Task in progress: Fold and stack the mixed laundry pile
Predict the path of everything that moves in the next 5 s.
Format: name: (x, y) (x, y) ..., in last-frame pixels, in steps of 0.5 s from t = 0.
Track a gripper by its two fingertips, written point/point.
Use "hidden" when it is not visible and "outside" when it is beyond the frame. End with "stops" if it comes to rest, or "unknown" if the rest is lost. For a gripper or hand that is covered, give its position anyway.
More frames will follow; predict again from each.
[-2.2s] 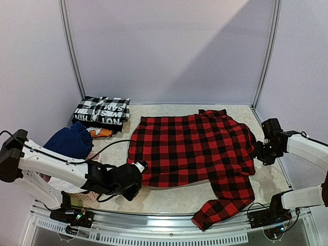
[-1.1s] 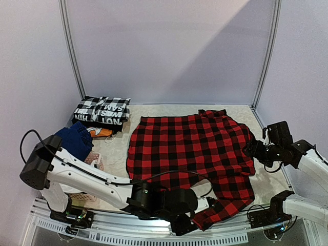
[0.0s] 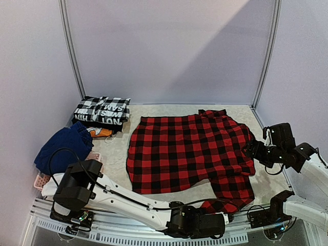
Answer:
red and black plaid shirt: (196, 158) (195, 156) (194, 155) (193, 154) (193, 153) (193, 153) stops
robot's left gripper: (207, 219)/(207, 220) (210, 209)/(210, 209) (204, 188)/(204, 189) (193, 171)/(193, 171) (185, 162)/(185, 163) (185, 162)/(185, 163) (174, 141)/(185, 165) (134, 148)/(151, 167) (122, 173)/(135, 183) (128, 186)/(140, 194) (134, 190)/(141, 195)
robot's right gripper: (242, 149)/(258, 158) (239, 145)/(254, 153) (228, 135)/(239, 139) (217, 150)/(214, 139) (201, 167)/(198, 153) (194, 166)/(194, 163) (208, 146)/(208, 146) (228, 133)/(228, 133) (244, 128)/(244, 128) (246, 131)/(246, 130) (247, 129)/(247, 129)

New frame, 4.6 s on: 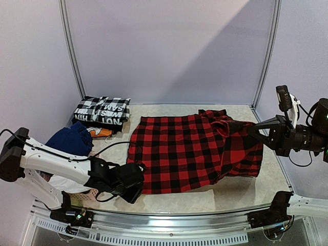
red and black plaid shirt: (192, 150) (193, 150) (193, 150) (194, 151) (195, 150) (197, 148) (199, 145) (200, 143) (200, 140) stops
robot's left gripper: (129, 187)/(140, 195) (135, 190)/(141, 194) (134, 193)/(134, 193) (128, 192)/(135, 198) (130, 199)/(137, 207) (135, 200)/(135, 200) (134, 188)/(135, 188) (132, 178)/(132, 178) (130, 169)/(131, 169) (130, 166)/(131, 166) (129, 164)/(130, 164)
robot's right gripper: (246, 130)/(246, 130) (247, 130)/(247, 129) (258, 126)/(258, 125) (256, 119)/(256, 119) (255, 118)/(255, 118) (256, 117)/(256, 117) (245, 106)/(246, 106) (238, 82)/(238, 81) (227, 74)/(227, 73) (225, 69)/(225, 69) (218, 66)/(218, 66)

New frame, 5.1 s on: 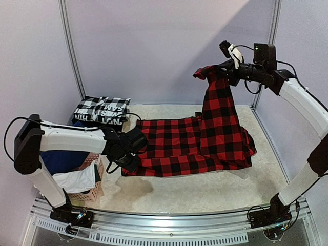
red and black plaid shirt: (197, 141) (195, 142) (193, 143) (192, 144) (191, 145) stops
robot's left gripper: (130, 163)/(130, 164) (129, 162)/(130, 163) (119, 153)/(133, 160) (126, 152)/(137, 157) (128, 159)/(138, 163) (128, 161)/(138, 165) (132, 158)/(143, 160) (139, 153)/(148, 151) (136, 162)/(146, 161) (142, 166)/(151, 166) (152, 163)/(154, 163)
robot's right gripper: (215, 68)/(215, 68) (208, 76)/(208, 75) (203, 89)/(203, 89) (207, 88)/(207, 88) (190, 102)/(191, 102) (173, 127)/(173, 127) (168, 141)/(168, 141) (160, 153)/(163, 151) (164, 176)/(174, 168) (174, 173)/(185, 165) (185, 168)/(198, 161)

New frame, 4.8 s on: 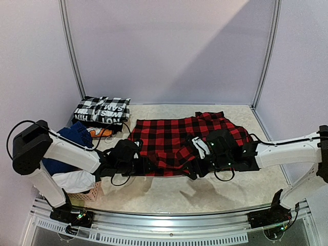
robot's left gripper: (145, 166)/(154, 165) (155, 158)/(155, 158) (143, 158)/(144, 159) (140, 158)/(152, 163) (165, 161)/(174, 166) (161, 166)/(170, 170) (142, 162)/(154, 166) (123, 160)/(134, 162) (119, 166)/(131, 168) (126, 168)/(131, 169) (125, 163)/(125, 163)
robot's right gripper: (179, 172)/(191, 164) (192, 164)/(205, 158) (196, 163)/(212, 158) (195, 163)/(207, 159) (209, 151)/(216, 152) (217, 151)/(223, 152) (222, 147)/(231, 149) (236, 143)/(252, 148) (239, 155)/(256, 160) (242, 159)/(248, 161) (248, 156)/(248, 156)

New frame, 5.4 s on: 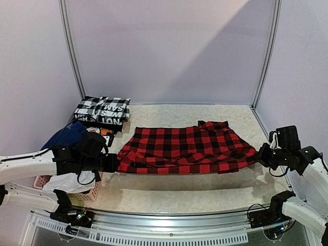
red and black plaid shirt: (188, 150) (189, 162) (189, 162) (189, 162) (189, 162) (189, 162) (188, 163) (187, 166) stops
robot's left gripper: (120, 163)/(120, 163) (112, 169)/(122, 171) (116, 158)/(132, 162) (131, 158)/(145, 163) (136, 163)/(149, 168) (135, 166)/(147, 171) (134, 162)/(147, 167) (132, 161)/(145, 166) (146, 154)/(158, 159) (184, 146)/(195, 152) (194, 157)/(204, 162)
robot's right gripper: (255, 156)/(255, 156) (251, 154)/(261, 164) (242, 135)/(256, 145) (220, 107)/(232, 113) (220, 121)/(229, 126) (222, 122)/(223, 122) (212, 127)/(212, 127) (197, 169)/(199, 169) (204, 151)/(219, 150) (222, 140)/(233, 146) (221, 149)/(231, 155)

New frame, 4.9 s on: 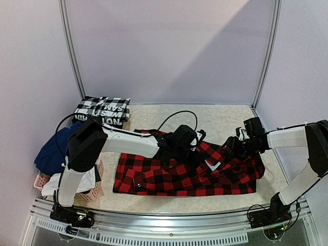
red and black plaid shirt: (187, 167) (187, 167) (187, 166) (187, 166) (187, 166) (186, 166) (190, 161) (192, 158) stops
robot's left gripper: (195, 154)/(204, 160) (193, 159)/(202, 165) (193, 160)/(202, 165) (193, 159)/(202, 164) (186, 158)/(195, 163) (152, 157)/(163, 162) (142, 158)/(153, 162) (133, 153)/(146, 158) (123, 138)/(136, 142) (130, 125)/(140, 127) (134, 124)/(142, 126)
robot's right gripper: (221, 148)/(231, 154) (220, 148)/(227, 153) (221, 147)/(222, 148) (221, 132)/(221, 132) (202, 131)/(202, 131) (195, 150)/(196, 150) (224, 101)/(224, 100) (226, 90)/(226, 90) (221, 85)/(221, 85) (215, 90)/(216, 90) (215, 97)/(215, 96)

